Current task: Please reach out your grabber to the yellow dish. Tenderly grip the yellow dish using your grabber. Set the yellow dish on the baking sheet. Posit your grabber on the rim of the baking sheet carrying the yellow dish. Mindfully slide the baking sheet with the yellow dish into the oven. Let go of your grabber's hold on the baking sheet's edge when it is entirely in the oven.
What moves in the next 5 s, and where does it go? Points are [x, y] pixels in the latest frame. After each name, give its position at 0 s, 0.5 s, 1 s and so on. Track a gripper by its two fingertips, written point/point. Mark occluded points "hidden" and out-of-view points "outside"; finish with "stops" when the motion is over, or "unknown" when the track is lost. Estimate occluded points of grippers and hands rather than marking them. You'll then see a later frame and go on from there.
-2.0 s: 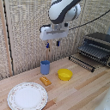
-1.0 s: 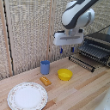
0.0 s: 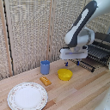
yellow dish: [65, 74] [65, 74] [65, 74] [63, 73] [60, 70] [61, 60] [67, 52] [72, 43] [77, 41] [82, 42] [87, 44]
gripper: [78, 64]/[69, 65] [79, 71]/[70, 72] [80, 74]/[70, 75] [74, 75]/[69, 75] [68, 71]/[67, 71] [68, 61]/[68, 61] [69, 51]/[68, 51] [77, 44]/[77, 43] [87, 43]/[87, 43] [92, 45]/[91, 44] [94, 46]/[94, 46]

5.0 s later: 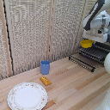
yellow dish: [87, 44] [89, 46] [89, 48] stops
gripper: [94, 46]/[94, 46] [96, 48]/[96, 48] [98, 49]/[94, 48] [102, 38]/[94, 36] [107, 31]/[97, 30] [108, 28]/[99, 28] [108, 24]/[99, 25] [107, 20]/[96, 22] [105, 17]/[94, 20] [105, 16]/[94, 21] [102, 21]/[92, 27]

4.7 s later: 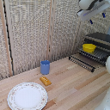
ridged metal baking sheet: [95, 50] [95, 50] [95, 50] [95, 50] [95, 50] [95, 50] [95, 50] [95, 50] [95, 50] [96, 50] [98, 49]
gripper: [104, 17]/[93, 23] [101, 23]/[91, 30] [97, 29]/[90, 37] [93, 36]/[88, 44] [88, 43]/[84, 51] [89, 47]/[86, 54] [93, 50]/[89, 57] [95, 52]/[91, 59] [94, 54]/[92, 57] [95, 54]/[93, 56] [96, 52]/[95, 54]

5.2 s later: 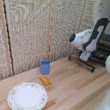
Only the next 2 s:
ridged metal baking sheet: [98, 49] [99, 48] [101, 48] [102, 47] [103, 47]
gripper: [96, 52]/[95, 54] [97, 52]/[96, 54] [101, 51]/[100, 53] [101, 51]/[100, 53] [101, 48]/[97, 54]

